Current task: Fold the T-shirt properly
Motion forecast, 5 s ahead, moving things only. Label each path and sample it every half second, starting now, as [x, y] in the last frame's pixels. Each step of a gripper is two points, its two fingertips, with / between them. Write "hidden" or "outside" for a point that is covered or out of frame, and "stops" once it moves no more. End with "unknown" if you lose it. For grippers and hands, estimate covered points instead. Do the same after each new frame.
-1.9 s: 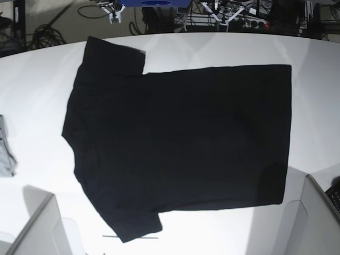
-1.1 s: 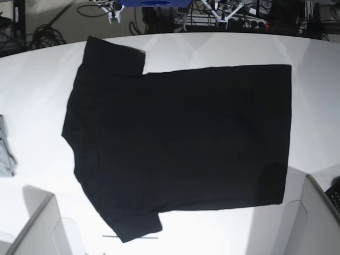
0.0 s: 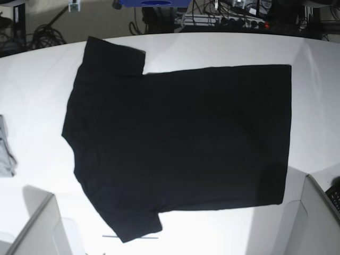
robot's left gripper: outside [267, 19]/[266, 19] [293, 48]/[293, 48] [291, 62]/[290, 62] [311, 57]/[311, 57] [312, 55]/[311, 55] [312, 55]/[311, 55] [310, 55]/[308, 55] [310, 55]/[308, 55] [305, 54]/[297, 56] [298, 64]/[290, 66]
robot's right gripper: outside [53, 9]/[53, 9] [40, 56]/[40, 56] [75, 78]/[65, 75] [65, 72]/[55, 66] [73, 72]/[64, 66] [86, 72]/[76, 68] [87, 69]/[78, 65] [91, 66]/[90, 66] stops

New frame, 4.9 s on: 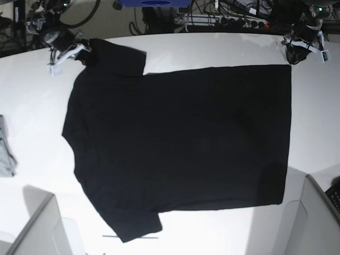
black T-shirt: [172, 137] [172, 137] [172, 137] [172, 137] [175, 127] [178, 119] [180, 124] [182, 129] [183, 131] [184, 134] [184, 137]
robot's left gripper: [298, 63]/[290, 65] [292, 72]/[284, 74] [288, 76]/[282, 78] [285, 76]/[284, 76] [290, 65]/[290, 65] [298, 58]/[298, 58] [305, 67]/[305, 67] [306, 75]/[305, 75] [302, 79]/[301, 79] [304, 87]/[304, 87] [300, 97]/[299, 96]
robot's right gripper: [91, 65]/[91, 65] [92, 65]/[91, 65] [92, 65]/[92, 65] [92, 65]/[91, 65] [86, 58]/[86, 58] [82, 52]/[82, 52] [82, 72]/[82, 72] [83, 92]/[83, 92] [96, 105]/[96, 105] [98, 114]/[98, 114] [100, 121]/[100, 121]

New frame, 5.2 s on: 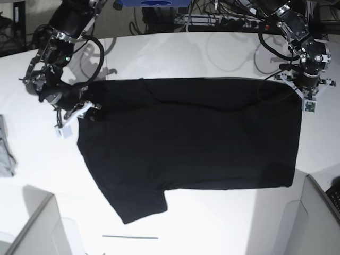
robot's left gripper: [299, 100]/[299, 99] [302, 101]/[301, 101] [301, 107]/[300, 107] [302, 109]/[301, 109] [322, 114]/[307, 117] [327, 68]/[317, 74] [314, 71]/[304, 77] [315, 74]/[305, 80] [313, 86]/[302, 93] [303, 96]/[292, 101] [303, 97]/[292, 102]
robot's right gripper: [100, 123]/[100, 123] [101, 132]/[101, 132] [100, 136]/[100, 136] [102, 138]/[96, 134] [75, 144]/[69, 138] [82, 96]/[75, 88] [78, 91]/[76, 79] [78, 106]/[76, 94] [79, 107]/[77, 95] stops

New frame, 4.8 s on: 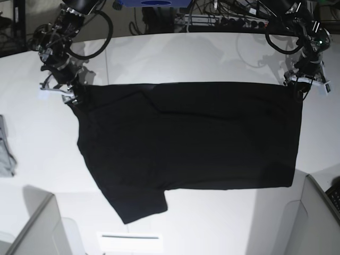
black T-shirt: [184, 140] [184, 140] [184, 139] [185, 136] [187, 118] [187, 106] [186, 101] stops
robot's left gripper: [302, 95]/[292, 100] [302, 95]/[292, 101] [295, 99]/[294, 99] [299, 90]/[299, 91] [305, 75]/[304, 76] [305, 66]/[304, 67] [306, 62]/[305, 62] [309, 59]/[299, 62] outside/[339, 71] [329, 90]/[329, 90] [318, 102]/[318, 102]
robot's right gripper: [79, 109]/[77, 97] [79, 109]/[77, 97] [80, 102]/[79, 98] [77, 99]/[77, 99] [72, 82]/[72, 81] [73, 66]/[73, 65] [72, 61]/[72, 61] [72, 66]/[70, 56] [42, 84]/[40, 73] [88, 146]/[78, 138] [103, 184]/[88, 176]

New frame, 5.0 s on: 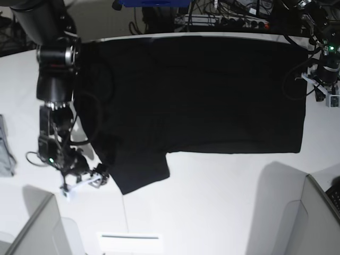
robot's left gripper: [318, 102]/[318, 102] [319, 101]/[319, 101] [319, 102]/[319, 102] [323, 110]/[316, 110] [328, 128]/[316, 131] [322, 150]/[311, 153] [307, 163]/[296, 167] [307, 158]/[296, 162] [301, 156]/[291, 159] [296, 156]/[295, 157] [297, 158]/[297, 158]
robot's right gripper: [103, 184]/[88, 176] [106, 180]/[88, 174] [119, 176]/[105, 173] [111, 172]/[111, 172] stops

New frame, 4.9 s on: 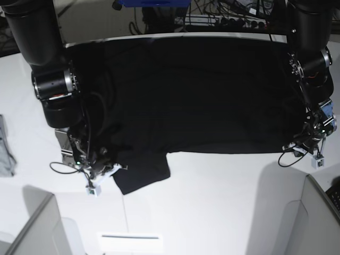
black T-shirt: [186, 101] [186, 101] [185, 101] [185, 100] [186, 97] [184, 88] [183, 80] [183, 78] [183, 77] [183, 75] [183, 74]
robot's left gripper: [296, 157]/[295, 157] [300, 159]/[299, 159] [300, 156]/[300, 156] [310, 149]/[309, 149] [311, 147]/[310, 147] [307, 136]/[306, 136] [301, 120]/[300, 120] [300, 113]/[299, 113] [301, 113]/[300, 113] [299, 108]/[298, 108] [298, 99]/[297, 99]
robot's right gripper: [112, 173]/[112, 173] [112, 174]/[112, 174] [104, 175]/[104, 175] [103, 165]/[102, 165] [89, 162]/[89, 161] [79, 148]/[79, 148] [73, 122]/[73, 122] [77, 109]/[77, 109] [74, 98]/[74, 98] [69, 93]/[69, 93] [80, 83]/[79, 83]

